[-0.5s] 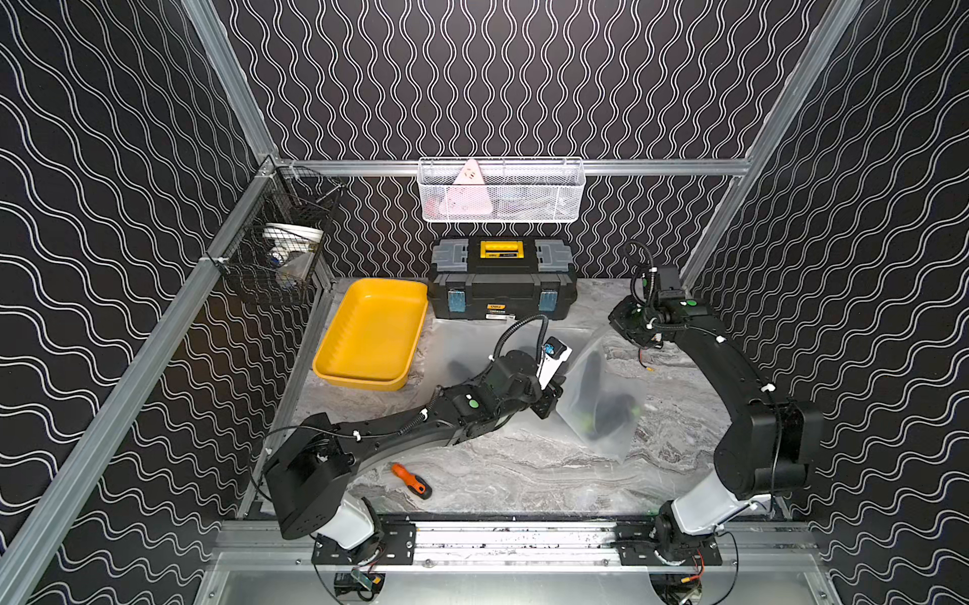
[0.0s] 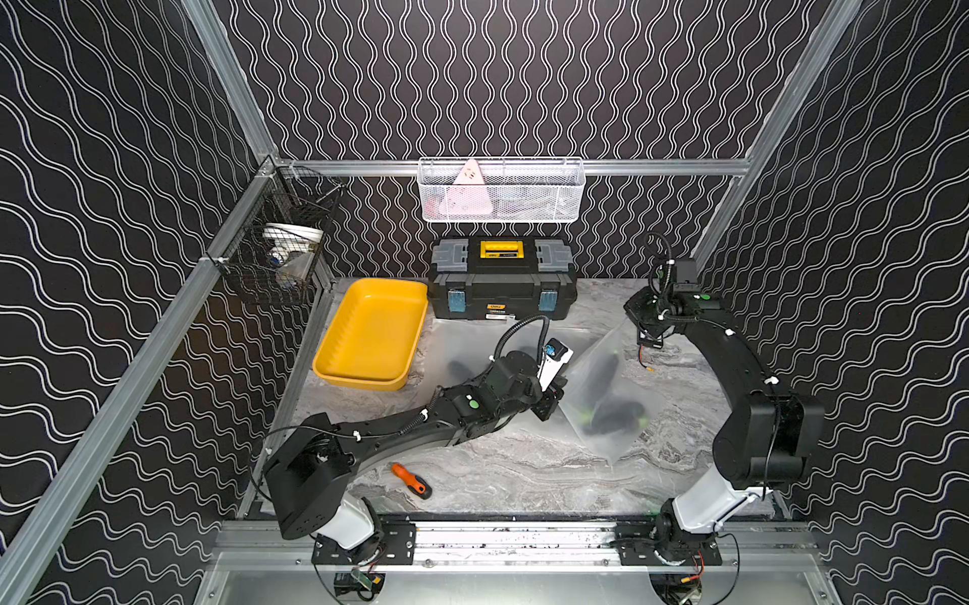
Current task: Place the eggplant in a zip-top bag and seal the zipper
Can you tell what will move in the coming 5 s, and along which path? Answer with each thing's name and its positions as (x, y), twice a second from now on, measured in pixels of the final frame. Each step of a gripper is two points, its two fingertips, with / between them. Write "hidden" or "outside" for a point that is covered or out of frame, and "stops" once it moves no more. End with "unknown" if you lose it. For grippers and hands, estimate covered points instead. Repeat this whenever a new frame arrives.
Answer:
translucent zip bag with eggplants: (607, 395) (612, 393) (617, 391) (626, 388) (636, 385) stops
robot's left gripper: (566, 382)/(566, 383) (556, 362)/(574, 378) (560, 358)/(581, 376) (542, 353)/(566, 368) (515, 344)/(540, 354) (510, 350)/(535, 359) (483, 331)/(509, 335) (446, 314)/(484, 314) (398, 334)/(435, 331) (372, 356)/(409, 354) (378, 360)/(414, 360)
robot's right gripper: (627, 313)/(629, 315) (629, 311)/(631, 314) (633, 311)/(635, 313) (689, 318)/(691, 321) (687, 317)/(692, 328) (706, 366)/(715, 380) (677, 402)/(685, 416) (675, 366)/(691, 393) (662, 345)/(698, 365) (645, 351)/(681, 364) (624, 369)/(658, 377)

